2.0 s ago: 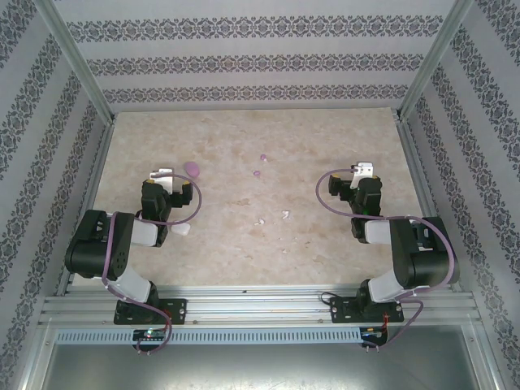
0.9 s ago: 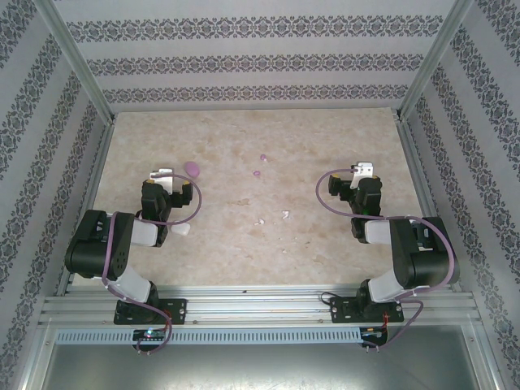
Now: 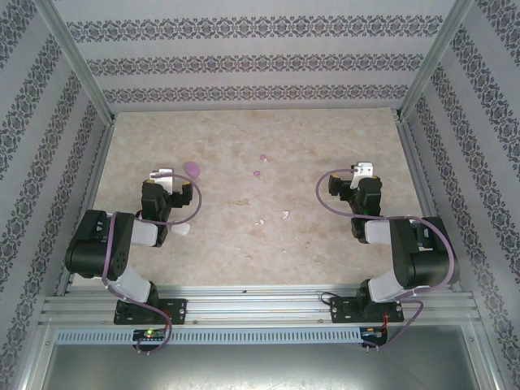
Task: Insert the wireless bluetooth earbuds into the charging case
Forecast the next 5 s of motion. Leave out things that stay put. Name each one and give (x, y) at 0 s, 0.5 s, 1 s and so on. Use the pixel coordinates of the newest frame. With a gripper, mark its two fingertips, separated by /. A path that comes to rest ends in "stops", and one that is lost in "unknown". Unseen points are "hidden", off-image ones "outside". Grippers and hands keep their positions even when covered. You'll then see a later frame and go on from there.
white charging case: (181, 228) (181, 228) (181, 228) (181, 228) (184, 227) (197, 223) (210, 220) (215, 219) stops
robot's left gripper: (157, 180)/(185, 181) (140, 168)/(170, 165) (140, 209)/(168, 197) (164, 242)/(180, 228) (176, 235)/(189, 223) (186, 227)/(196, 221) (214, 213)/(222, 214) (198, 198)/(214, 198) (167, 219)/(182, 207) (170, 226)/(185, 214) (172, 226)/(187, 214)
robot's right gripper: (337, 175)/(364, 176) (337, 165)/(366, 167) (278, 189)/(304, 181) (230, 228)/(250, 211) (228, 229)/(248, 213) (234, 224)/(255, 212) (262, 190)/(283, 191) (257, 204)/(278, 204) (213, 216)/(239, 211) (206, 219)/(230, 213) (210, 220)/(225, 216)

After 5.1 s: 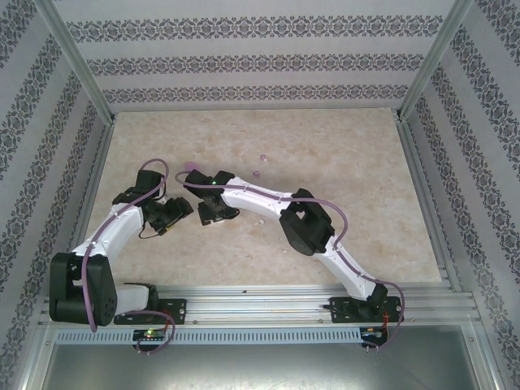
white charging case: (216, 218) (232, 211) (239, 203) (244, 194) (242, 184) (241, 177) (241, 171) (245, 165) (249, 159) stops
robot's left gripper: (173, 224)/(189, 213) (185, 214)/(198, 205) (198, 210)/(210, 204) (220, 202)/(231, 203) (231, 184)/(240, 188) (240, 175)/(245, 178) (243, 173)/(246, 174) (245, 162)/(246, 163) (251, 159)/(251, 160) stops
robot's right gripper: (210, 220)/(226, 215) (226, 203)/(241, 203) (234, 207)/(249, 206) (236, 191)/(252, 194) (233, 180)/(247, 185) (234, 175)/(247, 181) (237, 172)/(254, 180) (269, 157)/(277, 160) (260, 157)/(263, 159) (256, 152)/(258, 154) (252, 157)/(256, 160)

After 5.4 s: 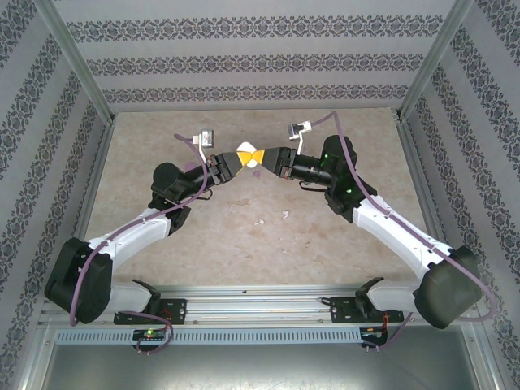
white charging case: (248, 154) (249, 155) (251, 161) (252, 170) (252, 178) (249, 181) (248, 182) (247, 185) (243, 192) (236, 198) (225, 206)
robot's left gripper: (251, 155)/(251, 155) (251, 157)/(251, 156) (246, 158)/(247, 157) (232, 161)/(234, 170) (236, 176)/(239, 184) (241, 178)/(243, 183) (245, 181)/(246, 184) (244, 185)/(244, 188) (239, 195)/(240, 198) (232, 200)/(234, 202) (221, 209)/(223, 211)
robot's right gripper: (253, 157)/(255, 158) (256, 157)/(257, 158) (257, 162)/(258, 162) (260, 173)/(261, 173) (260, 179)/(261, 178) (255, 181)/(257, 179) (253, 183)/(254, 182) (251, 185)/(254, 182) (250, 183)/(255, 181) (260, 182)/(270, 181) (260, 217)/(272, 221)

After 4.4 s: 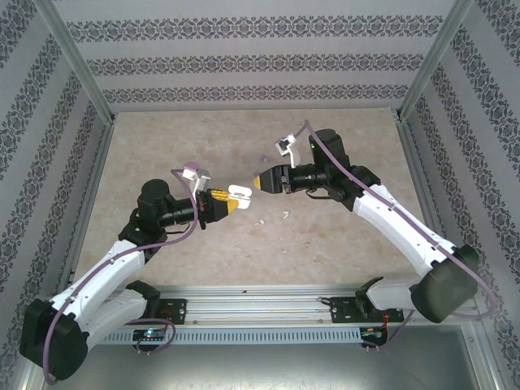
white charging case: (239, 197) (225, 204) (223, 212) (221, 214) (221, 214) (221, 214) (221, 214) (221, 214) (221, 215) (222, 217) (226, 214)
robot's left gripper: (235, 198)/(236, 201) (221, 206)/(224, 209) (219, 214)/(221, 217) (217, 216)/(219, 218) (217, 216)/(219, 219) (217, 216)/(219, 219) (217, 216)/(219, 219) (217, 217)/(219, 219) (217, 217)/(219, 220) (217, 218)/(219, 221) (221, 218)/(223, 221)
robot's right gripper: (255, 183)/(263, 181) (266, 209)/(278, 213) (252, 227)/(266, 232) (247, 221)/(262, 225) (248, 221)/(262, 223) (247, 216)/(262, 217) (250, 211)/(264, 210) (252, 211)/(264, 210) (253, 217)/(262, 215) (255, 218)/(260, 216) (256, 201)/(261, 200)

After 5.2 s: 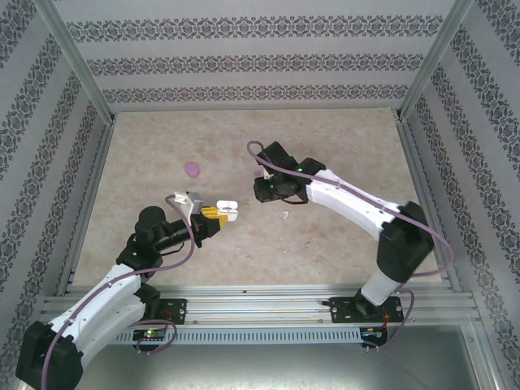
white charging case: (227, 210) (240, 204) (252, 198) (251, 196) (250, 195) (250, 195) (251, 195) (252, 196) stops
robot's left gripper: (223, 213)/(225, 216) (238, 205)/(240, 208) (248, 200)/(250, 203) (249, 199)/(251, 202) (247, 197)/(250, 200) (248, 197)/(250, 200) (248, 197)/(250, 200) (249, 197)/(251, 200) stops
robot's right gripper: (260, 192)/(265, 192) (264, 184)/(268, 183) (262, 186)/(266, 185) (254, 184)/(258, 183) (251, 188)/(254, 188) (250, 189)/(253, 188) (249, 190)/(253, 188) (248, 192)/(251, 191) (250, 195)/(254, 194) stops

